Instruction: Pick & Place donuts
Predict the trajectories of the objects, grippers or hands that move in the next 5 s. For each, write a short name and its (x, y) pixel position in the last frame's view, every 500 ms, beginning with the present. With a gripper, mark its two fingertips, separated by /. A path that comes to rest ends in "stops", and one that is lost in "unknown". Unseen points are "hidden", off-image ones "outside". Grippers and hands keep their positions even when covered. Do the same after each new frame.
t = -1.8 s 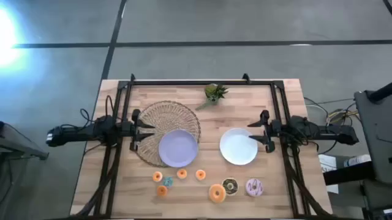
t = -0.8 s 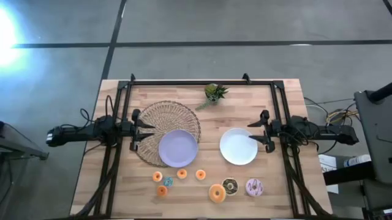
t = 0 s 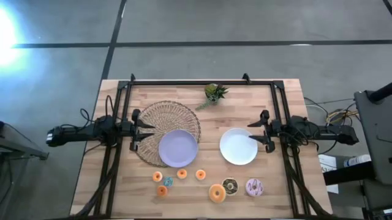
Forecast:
large lavender iced donut: (254, 187) (254, 187) (254, 187) (254, 187) (254, 187) (254, 187) (254, 187) (254, 187) (253, 187) (250, 171) hidden
robot's right gripper: (249, 136)/(247, 127) (249, 136)/(247, 127) (249, 132)/(247, 128) (249, 120)/(247, 119) (248, 125)/(246, 126) (250, 155)/(253, 152) (264, 168)/(266, 162) (259, 182)/(259, 174) (253, 186)/(254, 178) (251, 173)/(251, 172) (242, 149)/(243, 149)

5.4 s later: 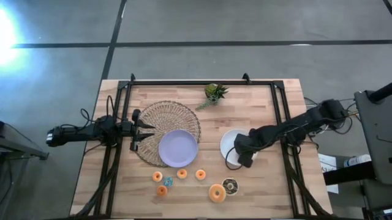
robot's left gripper: (156, 130)/(155, 134) (156, 130)/(155, 134) (156, 130)/(155, 134) (154, 130)/(153, 132) (154, 126)/(152, 127) (154, 139)/(154, 141) (148, 165)/(149, 167) (156, 171)/(156, 176) (155, 180)/(154, 185) (156, 179)/(155, 183) (158, 180)/(158, 180)
robot's right gripper: (242, 153)/(244, 150) (242, 154)/(244, 145) (243, 161)/(242, 151) (233, 181)/(234, 171) (219, 191)/(220, 181) (223, 188)/(224, 178) (232, 179)/(234, 169) (237, 175)/(238, 166) stops

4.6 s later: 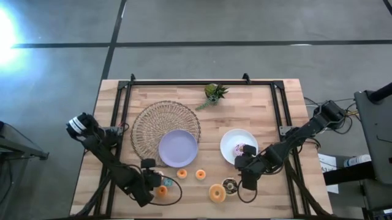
small pink iced donut: (159, 176) (162, 173) (165, 170) (176, 150) (181, 150) (181, 147) (184, 145) (185, 145) (187, 147) (185, 152) (185, 150)
robot's left gripper: (157, 179)/(157, 182) (158, 180)/(158, 180) (163, 175)/(163, 175) (174, 152)/(174, 152) (178, 151)/(178, 151) (178, 146)/(178, 146) (181, 145)/(181, 145) (181, 145)/(181, 145) (177, 141)/(177, 143) (165, 136)/(166, 139) (162, 140)/(163, 144)
robot's right gripper: (238, 175)/(239, 165) (239, 174)/(240, 165) (241, 155)/(241, 147) (210, 148)/(209, 140) (194, 147)/(191, 138) (188, 149)/(185, 141) (184, 149)/(181, 142) (185, 148)/(184, 144) (189, 145)/(189, 145) (185, 152)/(185, 151) (185, 149)/(185, 143)

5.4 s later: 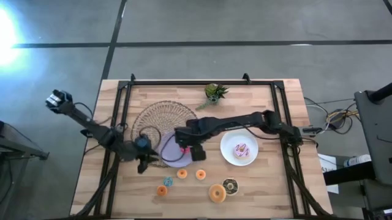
small blue donut: (168, 182) (168, 182) hidden hidden hidden hidden (178, 140) (177, 141) stops
robot's left gripper: (158, 156)/(158, 160) (164, 181)/(164, 184) (169, 184)/(170, 189) (170, 181)/(171, 183) (177, 150)/(177, 150) (178, 136)/(178, 140) (177, 150)/(176, 155) (181, 151)/(181, 154) (179, 150)/(179, 153) (164, 175)/(165, 177) (163, 200)/(164, 205)
robot's right gripper: (193, 147)/(191, 139) (206, 156)/(206, 148) (215, 164)/(215, 156) (214, 162)/(214, 154) (212, 153)/(214, 144) (212, 151)/(215, 143) (212, 152)/(215, 143) (212, 151)/(215, 143) (212, 151)/(215, 143) (215, 153)/(217, 145) (215, 155)/(216, 146)

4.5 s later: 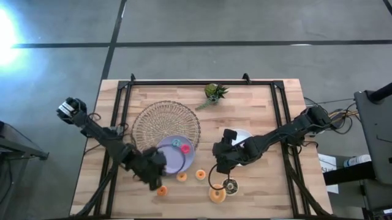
small red iced donut: (162, 191) hidden hidden hidden hidden hidden (194, 160) (194, 154) (196, 152) stops
robot's left gripper: (164, 175)/(165, 177) (163, 200)/(164, 205) (163, 192)/(165, 201) (161, 188)/(163, 192) (166, 182)/(166, 182) (187, 157)/(187, 157) (196, 160)/(196, 160) (193, 154)/(193, 154) (196, 151)/(196, 151) stops
robot's right gripper: (215, 153)/(217, 145) (215, 155)/(216, 146) (217, 154)/(219, 146) (216, 156)/(217, 148) (206, 161)/(204, 152) (197, 160)/(195, 150) (197, 159)/(196, 150) (200, 158)/(199, 149) (198, 159)/(197, 150) (199, 157)/(198, 147) (198, 152)/(198, 148)

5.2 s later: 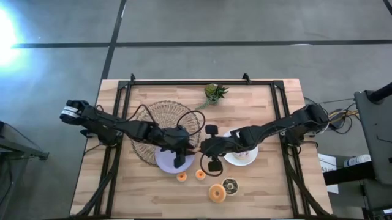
small red iced donut: (198, 151) (194, 153) hidden hidden (184, 158) hidden hidden hidden (184, 157) stops
small orange donut: (200, 175) (200, 175) (200, 175) (200, 175) (200, 175) (200, 175) (201, 175) (201, 175) (198, 169) (192, 153) (186, 137)
robot's left gripper: (194, 149)/(194, 153) (174, 140)/(177, 146) (161, 138)/(164, 144) (153, 137)/(157, 143) (149, 134)/(153, 140) (150, 137)/(154, 142) (153, 142)/(157, 147) (154, 143)/(157, 148) (154, 142)/(157, 147) (154, 142)/(157, 147) (159, 145)/(162, 150)
robot's right gripper: (199, 150)/(199, 149) (194, 155)/(194, 154) (186, 162)/(186, 161) (183, 160)/(185, 155) (192, 156)/(192, 148) (198, 162)/(198, 154) (204, 179)/(201, 172) (205, 181)/(203, 174) (203, 183)/(201, 177) (199, 170)/(199, 170) (187, 144)/(187, 144)

